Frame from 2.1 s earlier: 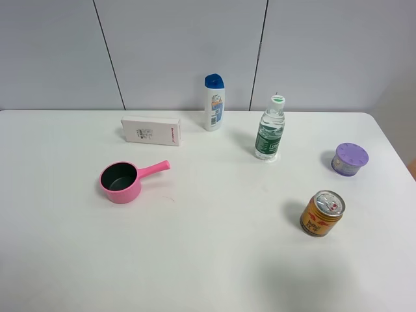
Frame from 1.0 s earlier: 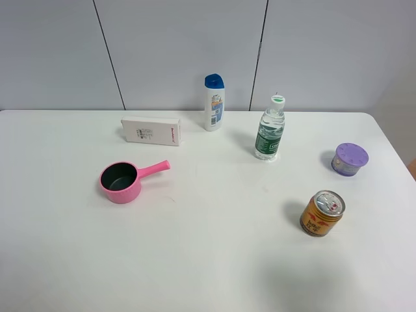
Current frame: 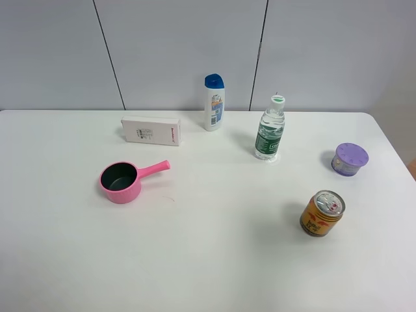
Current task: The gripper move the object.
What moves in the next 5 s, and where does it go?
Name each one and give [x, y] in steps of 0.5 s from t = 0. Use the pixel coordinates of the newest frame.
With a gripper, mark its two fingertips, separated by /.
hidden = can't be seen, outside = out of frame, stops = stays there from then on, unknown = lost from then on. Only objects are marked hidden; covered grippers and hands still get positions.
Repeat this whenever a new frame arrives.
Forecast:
purple lidded round container: [350, 159] [350, 159] [350, 159] [350, 159] [350, 159] [350, 159] [350, 159] [350, 159] [349, 159] [350, 157] [361, 148]
black robot gripper: outside [387, 118]/[415, 117] [357, 130]/[411, 130] [348, 136]/[399, 136] [342, 146]/[389, 146] [336, 154]/[382, 153] [332, 159]/[376, 158] [328, 163]/[370, 162] [327, 165]/[365, 165] [332, 163]/[365, 164] [342, 155]/[377, 156]

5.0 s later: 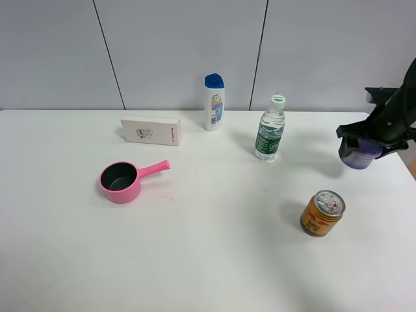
purple lidded round container: [361, 150] [370, 127] [300, 120] [240, 127] [211, 136] [207, 147] [206, 153] stops
black robot gripper: [341, 157]/[376, 158] [346, 137]/[388, 135] [281, 132]/[314, 123] [225, 139]/[251, 128] [198, 147]/[221, 135] [194, 159]/[217, 146] [193, 164]/[216, 151] [194, 165]/[216, 152] [190, 165]/[220, 148] [209, 139]/[245, 123] [233, 109]/[274, 94]

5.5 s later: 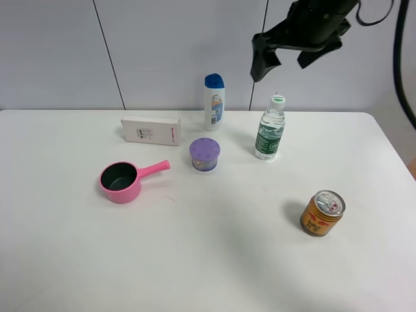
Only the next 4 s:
black robot gripper: [256, 80]/[302, 66] [331, 93]/[364, 86] [393, 105]/[415, 103] outside outside outside outside outside outside

